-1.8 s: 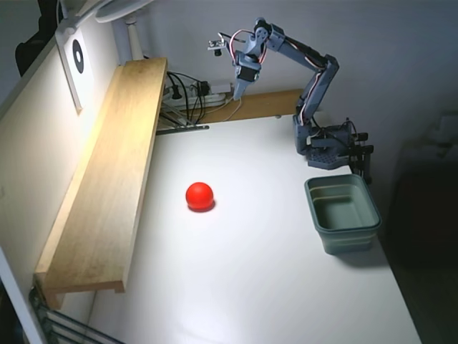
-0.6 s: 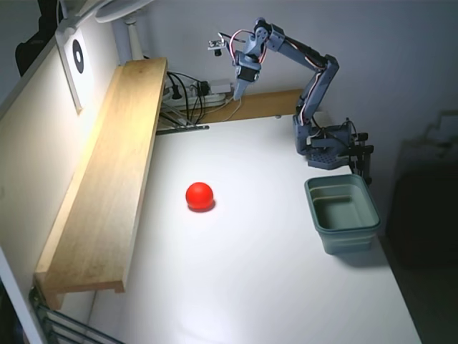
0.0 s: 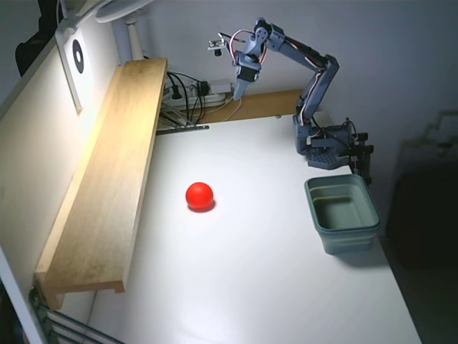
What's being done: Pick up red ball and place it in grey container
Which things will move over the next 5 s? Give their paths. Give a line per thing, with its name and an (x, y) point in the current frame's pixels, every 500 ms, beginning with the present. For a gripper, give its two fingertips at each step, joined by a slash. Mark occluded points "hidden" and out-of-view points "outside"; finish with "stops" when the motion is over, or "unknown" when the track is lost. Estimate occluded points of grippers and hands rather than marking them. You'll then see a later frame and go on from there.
gripper: (234, 100)/(234, 100) (234, 100)/(234, 100) (234, 100)/(234, 100) (234, 100)/(234, 113) (235, 104)/(239, 118) (239, 113)/(251, 126) (245, 120)/(257, 134) (247, 133)/(259, 146) (248, 141)/(259, 155) (244, 144)/(256, 158) (231, 156)/(242, 170)

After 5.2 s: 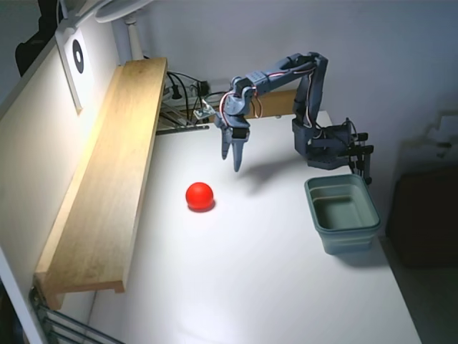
gripper: (225, 160)/(235, 175) (205, 173)/(214, 188) (188, 179)/(197, 196) (193, 186)/(205, 203) (193, 187)/(206, 203) (193, 186)/(205, 203) (192, 189)/(205, 205) (193, 194)/(206, 210) (192, 196)/(201, 207) stops

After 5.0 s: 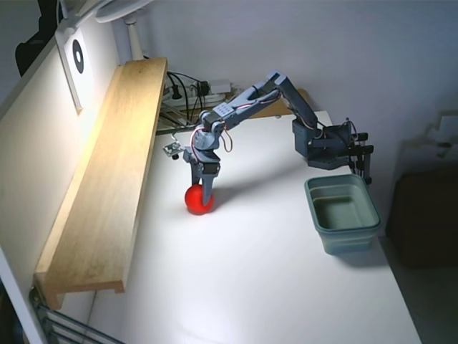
red ball: (199, 199) (211, 193) (213, 188) (211, 181) (208, 170) (205, 158) (209, 155) (227, 166) (277, 179) (319, 182) (332, 190)
gripper: (193, 196)/(201, 207) (204, 191)/(212, 202) (209, 187)/(217, 198) (206, 178)/(214, 189) (203, 167)/(211, 178) (200, 155)/(209, 165) (200, 151)/(209, 161) (215, 163)/(229, 172) (265, 182)/(289, 187) (306, 188)/(333, 189) (314, 187)/(347, 188)

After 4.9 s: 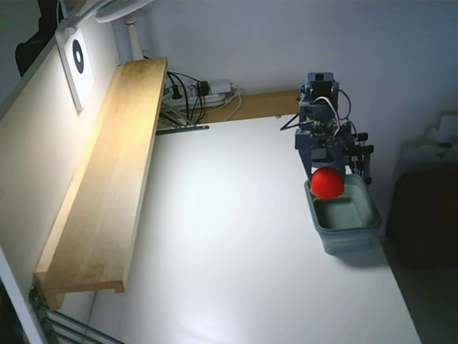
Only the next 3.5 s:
red ball: (327, 183) (351, 221) (335, 221) stops
gripper: (315, 188)/(342, 188) (314, 186)/(354, 186) (314, 186)/(354, 186) (286, 178)/(319, 181) (248, 155)/(268, 161) (227, 131)/(234, 136) (226, 110)/(227, 112) (231, 100)/(231, 100)

